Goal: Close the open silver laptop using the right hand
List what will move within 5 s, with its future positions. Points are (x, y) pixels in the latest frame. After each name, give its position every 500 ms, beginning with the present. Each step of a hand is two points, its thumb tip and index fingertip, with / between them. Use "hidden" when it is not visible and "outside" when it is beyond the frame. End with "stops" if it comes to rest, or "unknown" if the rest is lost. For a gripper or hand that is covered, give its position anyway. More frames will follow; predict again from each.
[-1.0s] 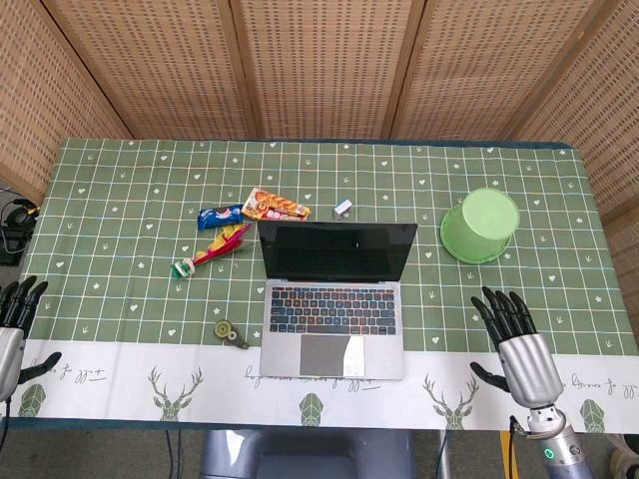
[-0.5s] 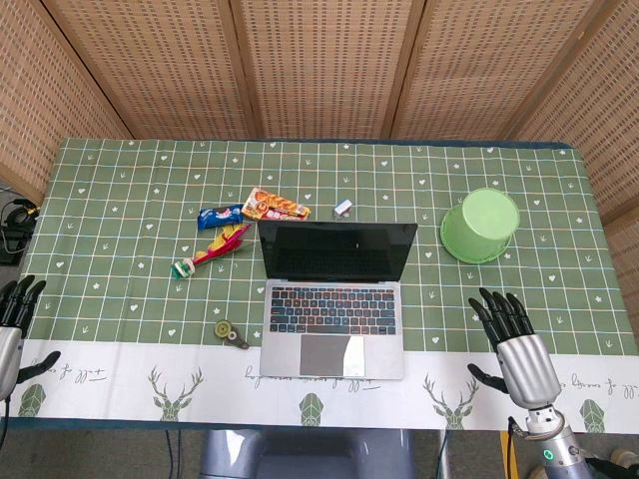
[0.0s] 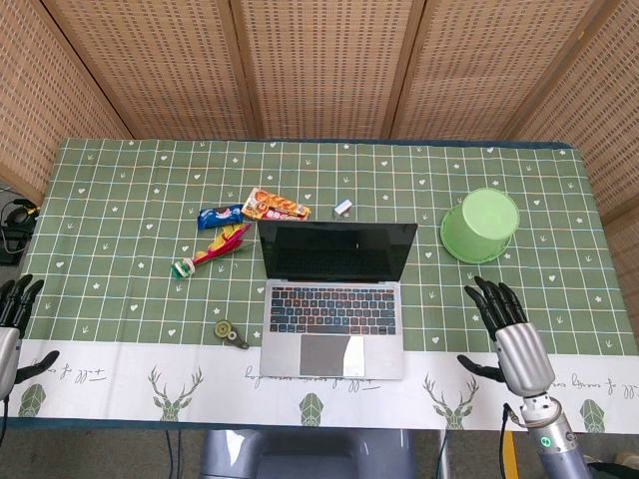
silver laptop: (334, 299) (334, 299) (334, 299) (334, 299) (333, 303) (332, 312) (330, 324) (329, 337) stops
right robot hand: (458, 356)/(465, 286) (433, 305)/(458, 229) (416, 284)/(441, 214) (399, 278)/(419, 210) (385, 279)/(395, 221) (385, 276)/(391, 227) (379, 291)/(378, 247) (366, 326)/(357, 288) (357, 357)/(345, 321) (345, 387)/(332, 355) (345, 383)/(333, 349)

